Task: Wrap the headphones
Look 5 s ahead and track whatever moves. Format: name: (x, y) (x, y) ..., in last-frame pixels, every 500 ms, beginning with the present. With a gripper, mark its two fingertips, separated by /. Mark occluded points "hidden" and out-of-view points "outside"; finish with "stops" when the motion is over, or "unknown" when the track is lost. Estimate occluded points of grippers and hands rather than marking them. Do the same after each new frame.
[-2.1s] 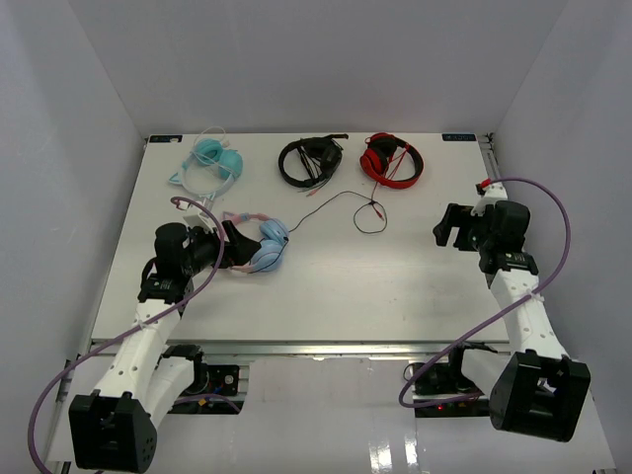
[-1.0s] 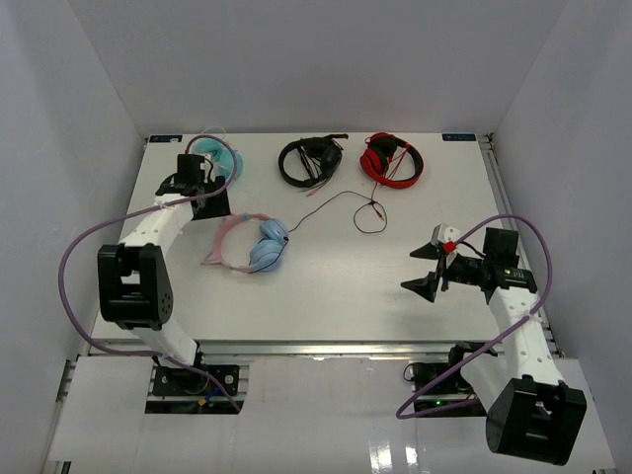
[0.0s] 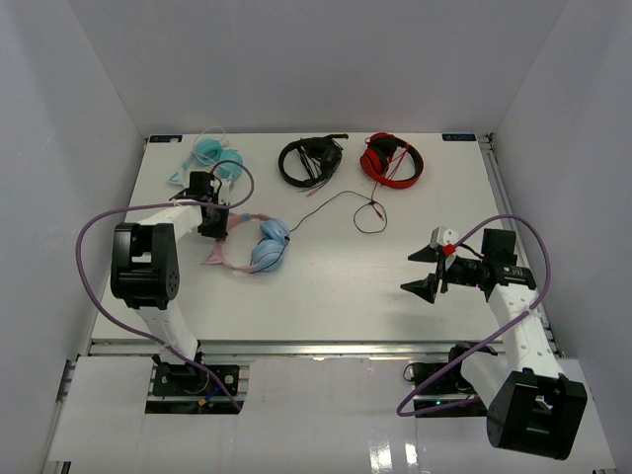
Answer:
pink and blue cat-ear headphones: (254, 243) (268, 233) (291, 213) (304, 199) (297, 186) (291, 184) (304, 222) (307, 236) (305, 234) (345, 280) (355, 268)
robot's left gripper: (221, 236)/(225, 237) (231, 224)/(235, 224) (250, 209)/(253, 209) (268, 200)/(271, 199) (269, 189)/(270, 188) (276, 182)/(277, 181) (266, 219)/(269, 219) (270, 230)/(273, 230) (271, 232)/(274, 233) (318, 258)/(320, 260) (319, 246)/(322, 248)
robot's right gripper: (400, 284)/(407, 258) (397, 286)/(402, 250) (372, 239)/(375, 205) (341, 265)/(334, 230) (334, 255)/(334, 253) (369, 205)/(370, 204) (382, 184)/(382, 183) (370, 204)/(370, 203) (371, 179)/(371, 178) (370, 172)/(370, 172) (379, 202)/(380, 201)

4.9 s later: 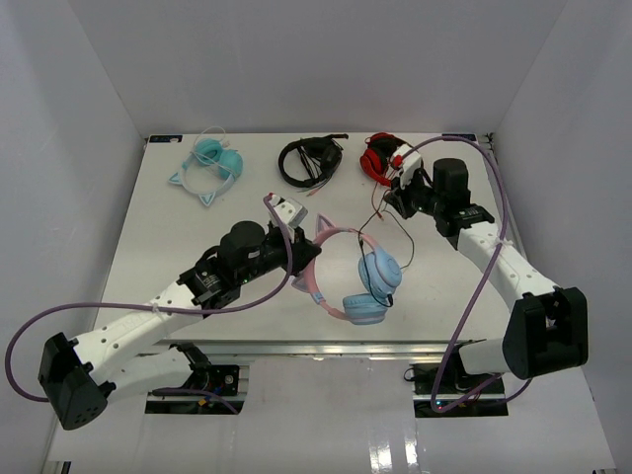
pink and blue cat-ear headphones: (352, 276) (381, 222) (383, 199) (399, 169) (397, 143) (366, 123) (350, 117) (350, 126) (359, 164) (363, 212) (365, 235)
robot's left gripper: (319, 247)/(321, 249) (338, 204)/(341, 206) (339, 180)/(342, 181) (356, 152)/(360, 153) (349, 133)/(353, 133) (319, 120)/(323, 120) (288, 120)/(292, 119) (291, 126)/(295, 125) (311, 158)/(314, 158) (327, 192)/(330, 192) (328, 213)/(331, 215)
robot's right gripper: (384, 197)/(384, 197) (355, 225)/(355, 224) (355, 231)/(355, 230) (350, 230)/(349, 222) (346, 240)/(345, 238) (344, 250)/(344, 250) (364, 257)/(364, 256) (382, 245)/(382, 244) (398, 228)/(399, 227) (424, 204)/(424, 204) (425, 192)/(425, 191)

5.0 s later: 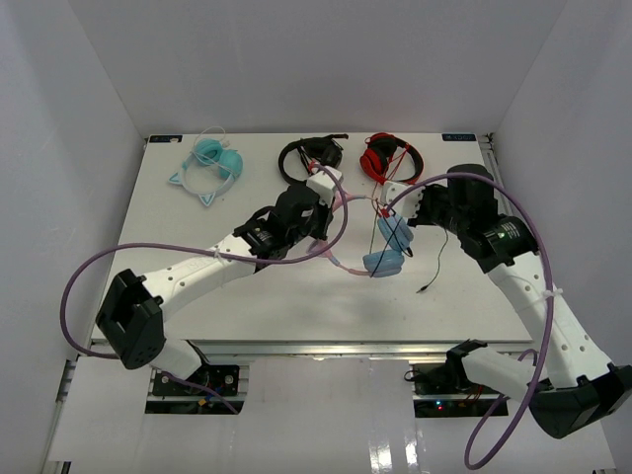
pink and blue cat-ear headphones: (365, 236) (369, 253) (376, 261) (377, 266) (378, 250) (389, 204) (381, 176) (357, 153) (360, 204) (361, 251) (358, 269)
robot's left gripper: (329, 215)/(332, 217) (339, 235)/(342, 236) (345, 242)/(348, 244) (344, 246)/(347, 248) (344, 227)/(346, 229) (346, 184)/(349, 185) (329, 167)/(333, 167) (306, 159)/(310, 158) (313, 208)/(317, 207) (320, 250)/(323, 251) (321, 259)/(324, 260)
robot's right gripper: (421, 194)/(421, 193) (403, 202)/(403, 202) (392, 211)/(392, 211) (382, 225)/(383, 224) (371, 245)/(373, 234) (365, 259)/(365, 249) (363, 253)/(363, 252) (371, 245)/(371, 244) (378, 249)/(378, 249) (372, 265)/(372, 264) (369, 260)/(369, 255)

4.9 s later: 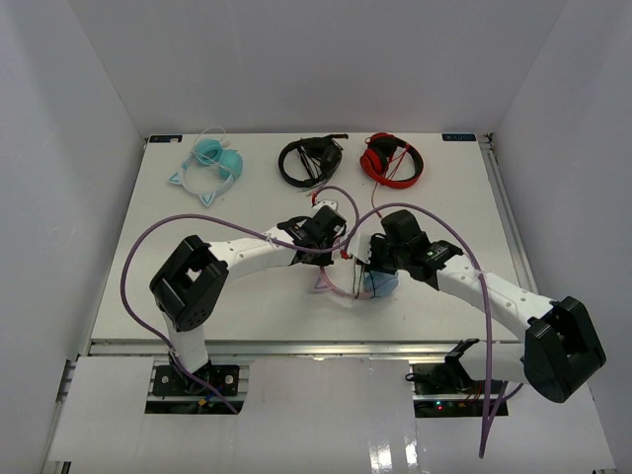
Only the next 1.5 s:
robot's left gripper: (321, 258)/(324, 259) (319, 264)/(322, 265) (317, 268)/(323, 268) (309, 264)/(333, 267)
robot's right gripper: (370, 260)/(370, 256) (368, 266)/(371, 250) (369, 254)/(378, 230) (368, 247)/(378, 223)

